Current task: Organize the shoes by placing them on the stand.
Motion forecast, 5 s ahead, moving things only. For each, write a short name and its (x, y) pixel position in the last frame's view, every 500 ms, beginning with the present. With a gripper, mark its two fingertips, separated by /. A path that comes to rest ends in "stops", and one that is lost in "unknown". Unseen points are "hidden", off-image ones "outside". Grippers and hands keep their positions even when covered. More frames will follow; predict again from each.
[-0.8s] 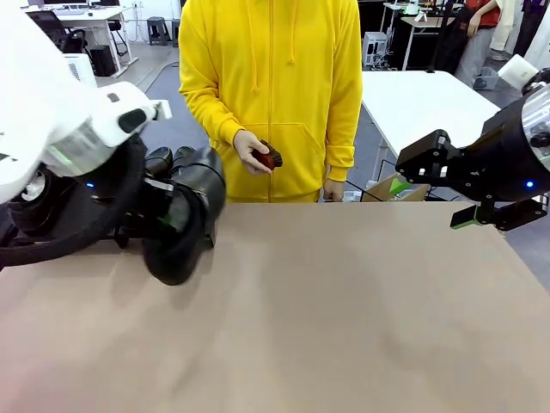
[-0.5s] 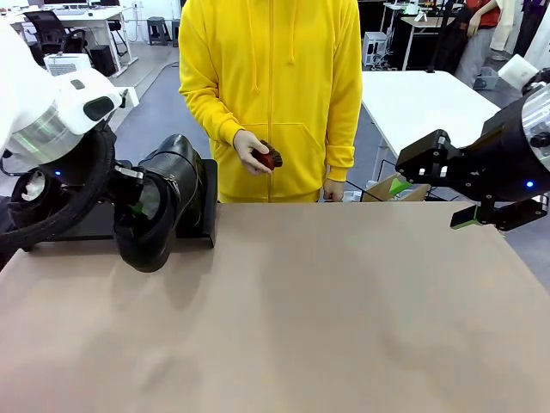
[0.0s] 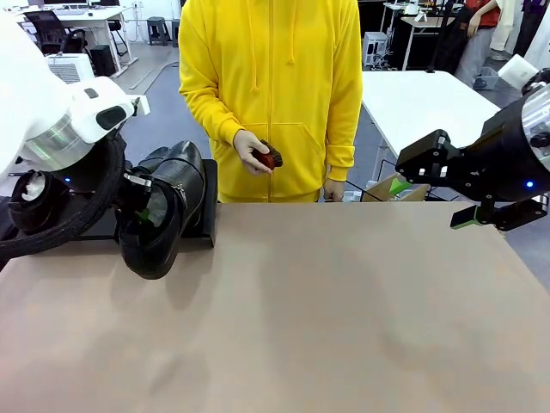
black leather shoe: (162, 210) (105, 172) (49, 135) (62, 145) (80, 163) (91, 176) (94, 185) stops
robot's left gripper: (145, 215)/(142, 215) (82, 157)/(79, 156) (17, 132)/(14, 132) (48, 155)/(46, 155) (66, 172)/(63, 172) (76, 185)/(74, 185) (81, 188)/(78, 188) (81, 182)/(58, 180) (94, 163)/(51, 158) (73, 159)/(23, 154) (81, 161)/(32, 157)

